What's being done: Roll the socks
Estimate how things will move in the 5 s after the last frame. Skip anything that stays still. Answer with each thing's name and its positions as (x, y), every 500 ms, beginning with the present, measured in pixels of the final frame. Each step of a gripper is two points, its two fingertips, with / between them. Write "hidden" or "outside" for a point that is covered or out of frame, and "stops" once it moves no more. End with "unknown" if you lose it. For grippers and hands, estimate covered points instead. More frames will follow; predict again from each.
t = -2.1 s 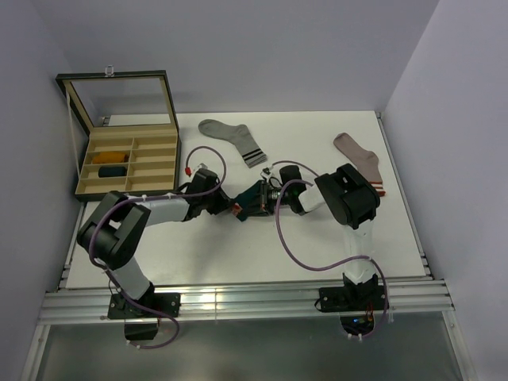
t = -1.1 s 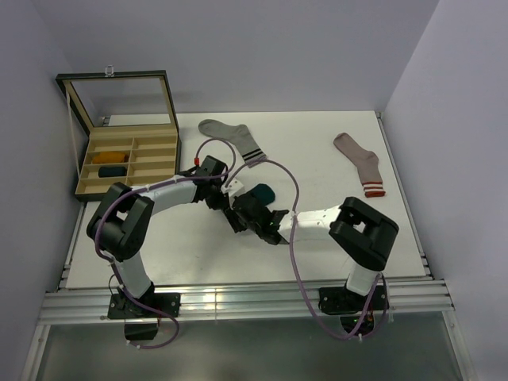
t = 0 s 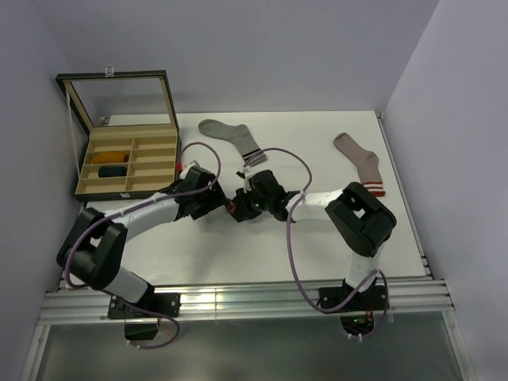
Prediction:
robot's left gripper: (207, 211)/(226, 201) (206, 212)/(224, 201) (214, 215)/(231, 203) (217, 213)/(230, 203) (223, 211)/(232, 205) (229, 207)/(232, 205) (228, 207)/(231, 206) (228, 207)/(232, 205) (213, 212)/(233, 203) (216, 215)/(233, 204) (220, 214)/(233, 204)

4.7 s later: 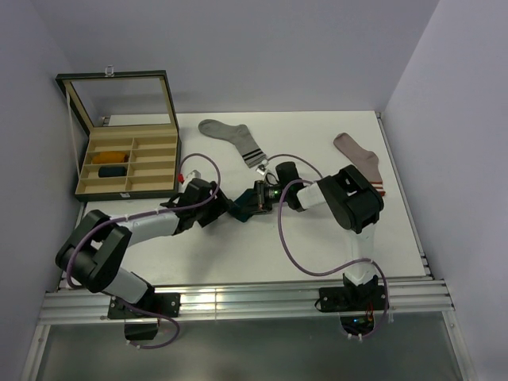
robot's left gripper: (217, 216)/(233, 205) (222, 212)/(233, 204) (230, 208)/(233, 206) (229, 207)/(232, 206) (230, 207)/(233, 206) (229, 206)/(233, 204) (213, 209)/(233, 198) (218, 212)/(234, 200) (223, 211)/(237, 201) (232, 206)/(235, 203) (233, 205)/(237, 203)
robot's right gripper: (240, 213)/(240, 213) (240, 213)/(240, 213) (240, 212)/(243, 213) (235, 219)/(245, 213) (232, 221)/(242, 213) (240, 214)/(240, 214) (244, 212)/(244, 212) (245, 211)/(245, 211) (244, 213)/(244, 213) (245, 211)/(246, 212) (241, 212)/(251, 207)

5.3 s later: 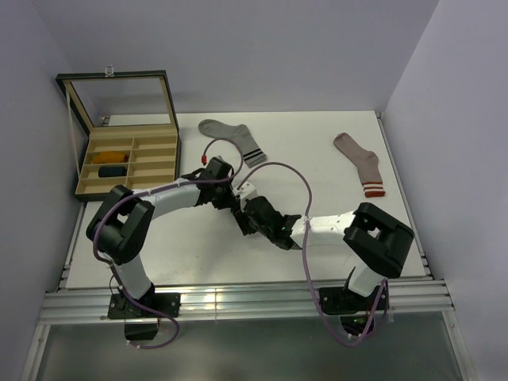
robot's left gripper: (233, 205)/(237, 203) (233, 204)/(237, 203) (226, 204)/(241, 198) (217, 205)/(234, 194) (222, 212)/(236, 201) (229, 209)/(236, 203) (235, 204)/(237, 202) (231, 204)/(234, 203) (231, 204)/(234, 203) (230, 203)/(236, 201) (217, 197)/(236, 187)
robot's right gripper: (238, 220)/(248, 212) (240, 218)/(244, 214) (243, 216)/(243, 216) (242, 216)/(242, 216) (242, 216)/(242, 216) (243, 216)/(243, 216) (242, 215)/(249, 214) (234, 215)/(246, 207) (230, 221)/(241, 212) stops

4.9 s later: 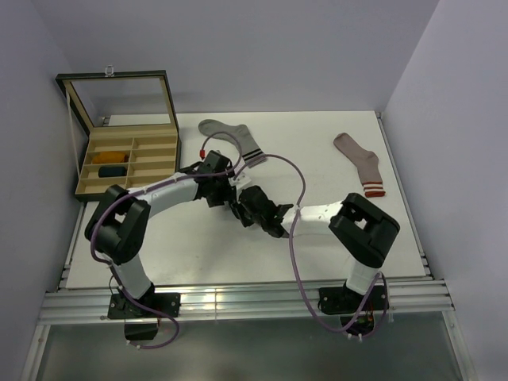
dark green sock: (239, 207) (238, 206) (238, 205) (238, 206) (238, 206) (238, 206) (238, 204) (218, 188) (184, 182) (141, 183) (111, 184)
robot's left gripper: (224, 202)/(241, 196) (212, 198)/(229, 186) (225, 212)/(241, 201) (229, 209)/(243, 200) (230, 206)/(245, 197) (233, 202)/(241, 198) (237, 199)/(239, 199) (222, 199)/(225, 197) (173, 163)/(175, 160) (110, 169)/(111, 165) (105, 185)/(105, 182)
robot's right gripper: (240, 213)/(240, 213) (241, 212)/(241, 212) (244, 212)/(244, 212) (243, 212)/(243, 212) (243, 211)/(243, 211) (244, 210)/(244, 210) (249, 204)/(256, 208) (280, 183)/(294, 185) (307, 171)/(332, 176) stops

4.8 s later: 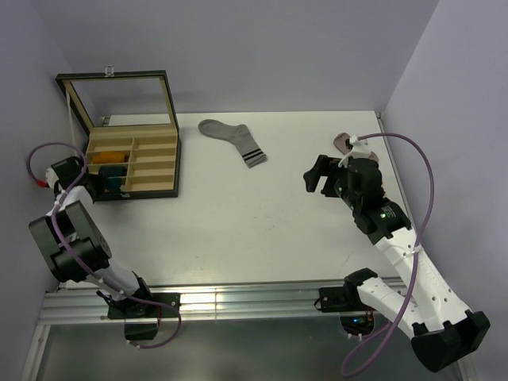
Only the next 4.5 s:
robot's left gripper: (105, 183)/(105, 180) (103, 185)/(104, 182) (102, 185)/(103, 182) (101, 187)/(105, 171) (102, 189)/(106, 174) (100, 172)/(103, 162) (103, 178)/(106, 169) (96, 179)/(100, 162) (57, 140)/(78, 112) (13, 178)/(45, 151)
robot's right gripper: (306, 174)/(330, 177) (304, 175)/(329, 177) (304, 176)/(329, 177) (304, 176)/(328, 177) (305, 175)/(329, 176) (305, 175)/(329, 176) (304, 176)/(328, 177) (307, 175)/(331, 177) (344, 159)/(371, 166) (405, 178)/(436, 187)

